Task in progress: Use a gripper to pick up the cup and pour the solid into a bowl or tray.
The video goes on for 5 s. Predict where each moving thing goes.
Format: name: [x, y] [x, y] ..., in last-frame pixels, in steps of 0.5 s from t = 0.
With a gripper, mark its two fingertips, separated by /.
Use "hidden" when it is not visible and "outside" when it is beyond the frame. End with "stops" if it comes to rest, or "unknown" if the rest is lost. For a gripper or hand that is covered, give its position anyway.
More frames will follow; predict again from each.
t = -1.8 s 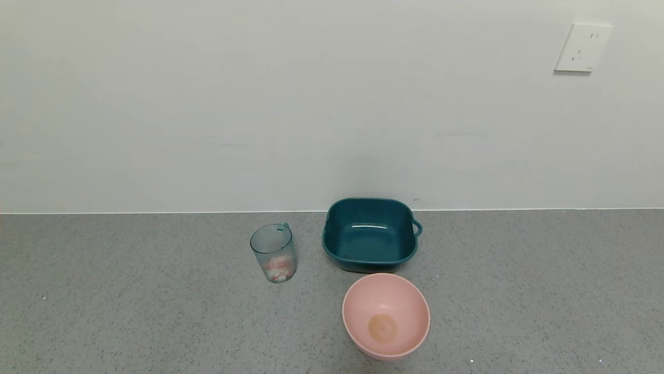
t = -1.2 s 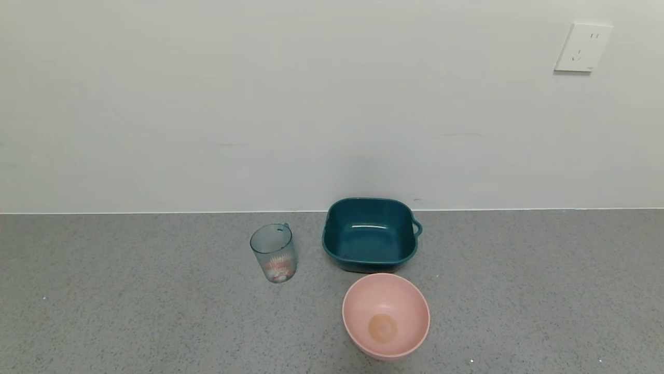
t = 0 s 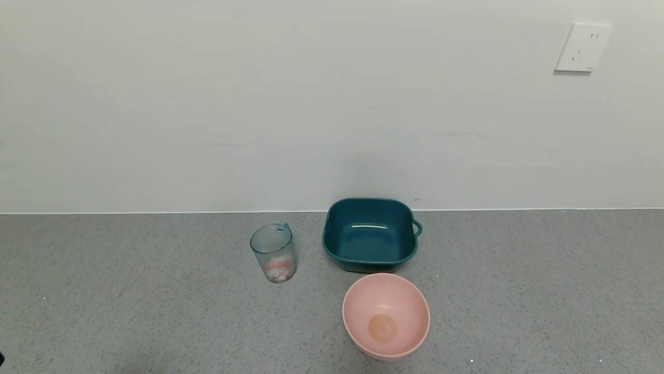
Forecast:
robot's left gripper: outside/[72, 372] [82, 295]/[150, 301] [150, 283]/[206, 293] [194, 274]/[244, 284] [222, 272]/[267, 281] [235, 266]/[277, 274] [241, 260]/[283, 268] [249, 249]/[289, 256] stops

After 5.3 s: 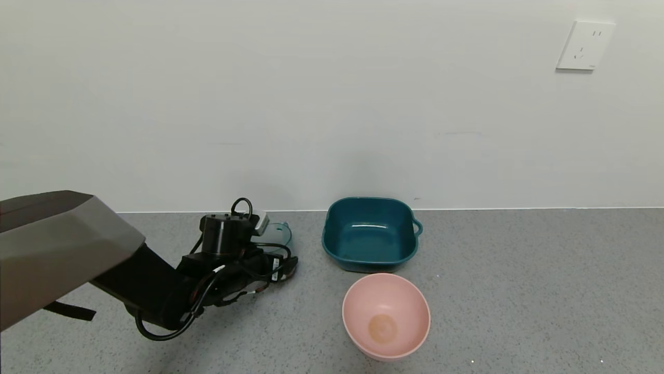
translucent blue cup: [274, 252] [274, 250] [273, 250] [269, 239] [266, 220] [274, 208] [277, 196] [291, 190] [309, 191] [312, 194] [318, 193]
robot's left gripper: [253, 251]/[293, 258] [261, 252]/[291, 257] [259, 251]/[288, 256] [253, 237]/[284, 245] [248, 215]/[280, 229] [258, 201]/[286, 221] [265, 184]/[288, 212] [275, 173]/[289, 205] [296, 168]/[298, 203] [310, 176]/[305, 210] [320, 177]/[306, 209]

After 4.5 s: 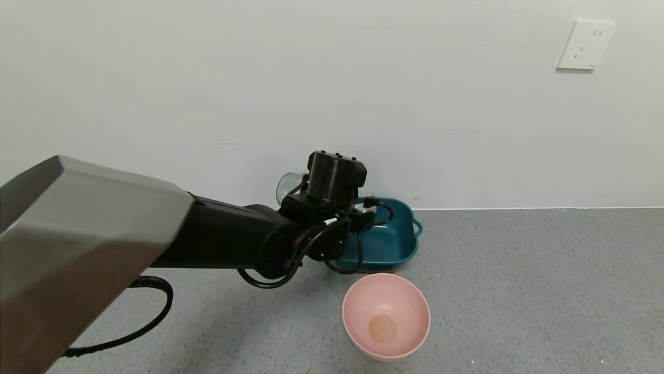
translucent blue cup: [311, 194] [317, 193] [323, 191] [328, 192] [331, 197] [334, 202] [329, 203] [326, 177] [322, 175] [318, 174] [313, 172]
orange and white pellets: hidden hidden hidden [323, 194] hidden hidden hidden [370, 244] stops
robot's left gripper: [309, 175]/[304, 209] [320, 177]/[306, 210] [325, 172]/[306, 203] [344, 173]/[321, 202] [349, 181]/[324, 209] [345, 186]/[320, 213] [341, 187]/[315, 215] [337, 159]/[317, 192] [328, 141]/[319, 180] [314, 141]/[321, 180] [285, 149]/[311, 180]

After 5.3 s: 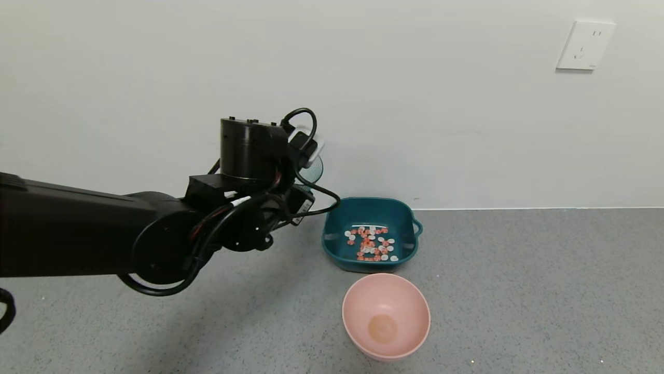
translucent blue cup: [292, 179] [277, 190] [266, 211] [267, 224] [274, 245] [276, 252] stops
robot's left gripper: [269, 167]/[303, 188] [259, 192]/[297, 201] [249, 212]/[284, 219] [251, 224]/[284, 229] [258, 246]/[289, 252] [260, 251]/[290, 257] [256, 248]/[294, 255] [253, 246]/[293, 254] [241, 251]/[284, 259] [213, 259]/[263, 269] [182, 281]/[239, 292]

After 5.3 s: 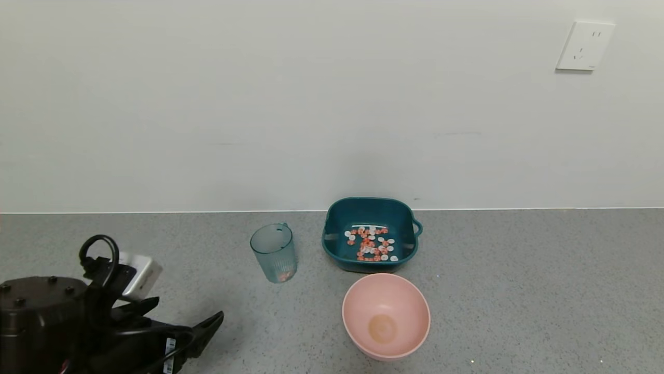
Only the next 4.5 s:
robot's left gripper: [154, 299]/[216, 311] [114, 322]/[184, 337] [75, 331]/[149, 340] [23, 349]/[101, 361] outside outside outside outside stops

